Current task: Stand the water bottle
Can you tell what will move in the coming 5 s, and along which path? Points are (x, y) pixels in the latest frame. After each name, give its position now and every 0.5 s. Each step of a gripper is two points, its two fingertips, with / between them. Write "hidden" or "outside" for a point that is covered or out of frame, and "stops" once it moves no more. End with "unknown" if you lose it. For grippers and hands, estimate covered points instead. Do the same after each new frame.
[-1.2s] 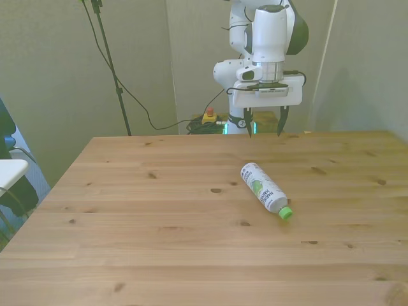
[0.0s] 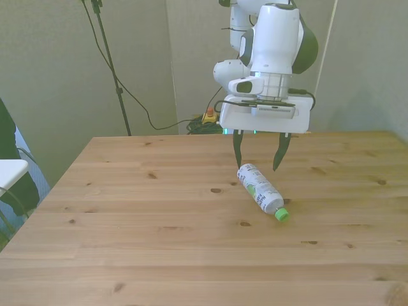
white water bottle with green cap: (261, 191) (261, 191) (261, 191) (261, 191) (261, 192) (260, 193) (262, 190) (262, 189) (260, 189) (257, 189) (267, 202)
gripper: (242, 165)/(275, 167) (250, 190)/(285, 191) (259, 212)/(292, 211) (263, 219)/(295, 217) (260, 217)/(292, 216) (265, 217)/(283, 216) (261, 211)/(270, 211) (263, 190)/(274, 193) (261, 162)/(271, 167) (256, 162)/(267, 167) (281, 183)/(293, 188)

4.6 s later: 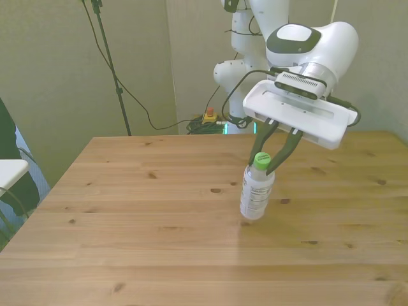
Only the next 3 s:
white water bottle with green cap: (257, 189) (269, 205) (281, 221) (287, 227) (283, 225) stops
gripper: (260, 164)/(270, 169) (284, 188)/(296, 194) (293, 201)/(306, 207) (297, 201)/(311, 207) (289, 190)/(319, 204) (276, 156)/(320, 172) (276, 131)/(315, 138)

